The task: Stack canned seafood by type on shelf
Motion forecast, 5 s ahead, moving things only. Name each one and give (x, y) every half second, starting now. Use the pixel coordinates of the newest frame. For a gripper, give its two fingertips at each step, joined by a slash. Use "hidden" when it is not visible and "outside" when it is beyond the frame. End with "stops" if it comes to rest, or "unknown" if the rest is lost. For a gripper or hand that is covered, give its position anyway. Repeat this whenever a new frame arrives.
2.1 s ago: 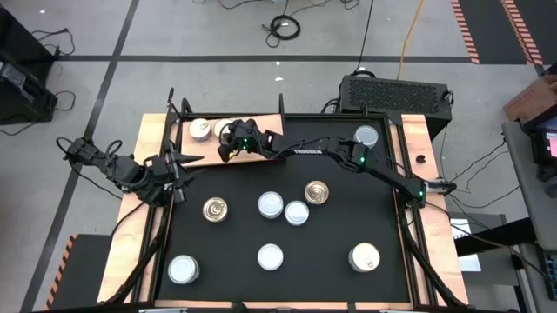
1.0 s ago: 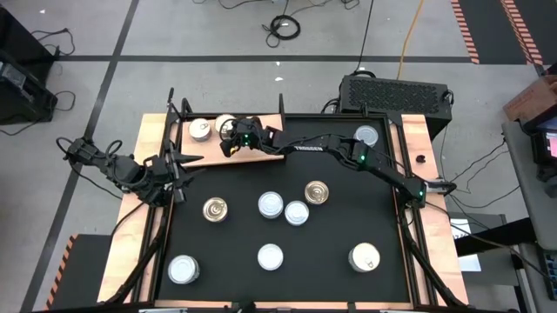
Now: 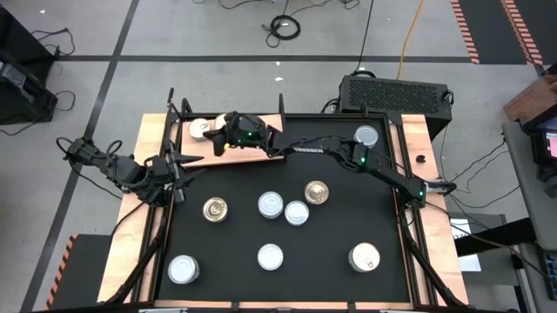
left gripper: (205, 157)/(206, 170) (205, 157)/(206, 170) (206, 162)/(208, 174) (210, 180)/(208, 192) (212, 190)/(201, 202) (216, 198)/(203, 207) (219, 203)/(205, 210) (220, 205)/(206, 211) (222, 207)/(207, 212) (223, 209)/(209, 213) (225, 210)/(211, 214)
right gripper: (204, 135)/(211, 127) (201, 122)/(205, 113) (240, 131)/(241, 121) (289, 194)/(286, 181) (300, 237)/(294, 229) (303, 237)/(297, 231) stops

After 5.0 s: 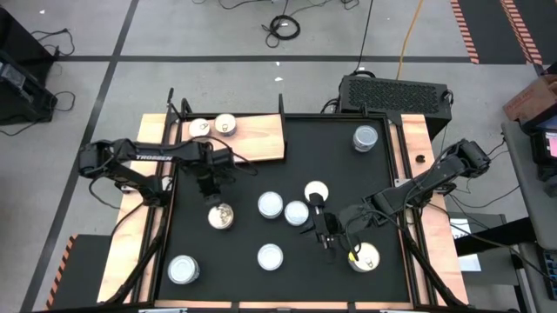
gold-lidded can: (221, 217) (230, 185) (226, 150) (223, 126) (225, 119) stops
left gripper: (225, 210)/(211, 214) (233, 177)/(219, 183) (226, 139)/(215, 149) (221, 117)/(214, 128) (223, 110)/(218, 123) (220, 111)/(214, 123) (219, 110)/(212, 124) (214, 123)/(204, 137) (209, 137)/(195, 149) (196, 176)/(178, 183) (199, 227)/(180, 230)
right gripper: (305, 237)/(299, 231) (305, 237)/(300, 231) (305, 235)/(299, 229) (297, 227)/(292, 222) (293, 223)/(289, 218) stops

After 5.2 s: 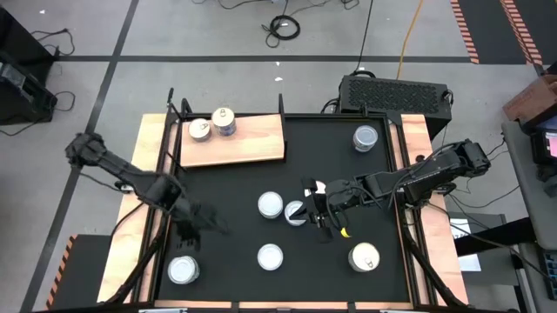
plain silver can: (271, 204) (271, 204) (271, 204) (271, 204) (272, 204) (274, 205) (280, 207) (286, 209) (292, 211) (294, 210) (296, 211)
left gripper: (200, 248)/(180, 249) (213, 251)/(196, 257) (247, 231)/(235, 245) (261, 203)/(255, 219) (268, 197)/(264, 216) (270, 197)/(266, 217) (272, 198)/(268, 217) (276, 199)/(271, 218) (279, 200)/(273, 219) stops
right gripper: (292, 222)/(288, 217) (291, 222)/(287, 215) (290, 222)/(286, 213) (285, 220)/(282, 204) (282, 218)/(279, 198) (280, 217)/(278, 196) (285, 219)/(281, 197) (290, 222)/(284, 198) (295, 223)/(288, 199) (300, 222)/(292, 198) (304, 223)/(296, 200)

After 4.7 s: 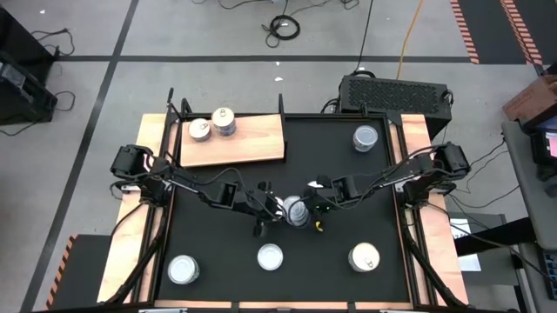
left gripper: (279, 201)/(273, 219) (282, 201)/(275, 221) (279, 199)/(271, 219) (264, 196)/(251, 209) (263, 196)/(250, 207) (266, 197)/(254, 208) (268, 198)/(258, 209) (270, 198)/(260, 210) (274, 201)/(265, 212) (273, 201)/(264, 212) (269, 197)/(259, 207)

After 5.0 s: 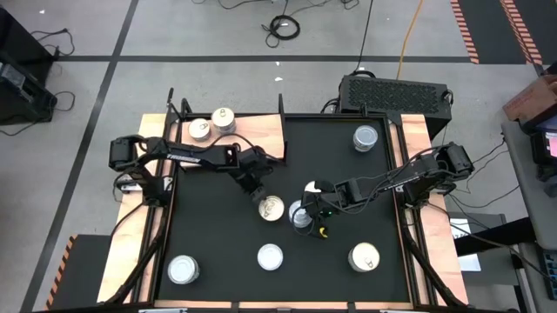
gold pull-tab can: (272, 209) (261, 200) (252, 201) (249, 203) (250, 203) (250, 203) (251, 203) (252, 201) (246, 184) (241, 151) (227, 123)
left gripper: (269, 197)/(259, 207) (258, 188)/(249, 197) (249, 188)/(240, 198) (248, 191)/(239, 201) (249, 193)/(240, 203) (250, 194)/(241, 204) (250, 192)/(240, 202) (249, 190)/(240, 199) (244, 173)/(235, 183) (236, 143)/(231, 153) (222, 114)/(218, 125)

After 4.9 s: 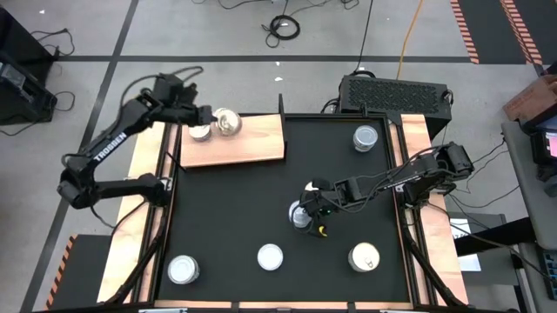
gold pull-tab can: (229, 123) (220, 119) (211, 115) (213, 113) (222, 112) (222, 110) (223, 120) (223, 130) (222, 138) (212, 131) (204, 125)
left gripper: (224, 115)/(219, 126) (215, 111)/(212, 123) (207, 108)/(204, 120) (209, 105)/(206, 118) (218, 103)/(215, 116) (218, 101)/(214, 114) (219, 110)/(214, 122) (220, 119)/(213, 131) (219, 127)/(211, 137) (212, 120)/(203, 130) (206, 114)/(196, 124)

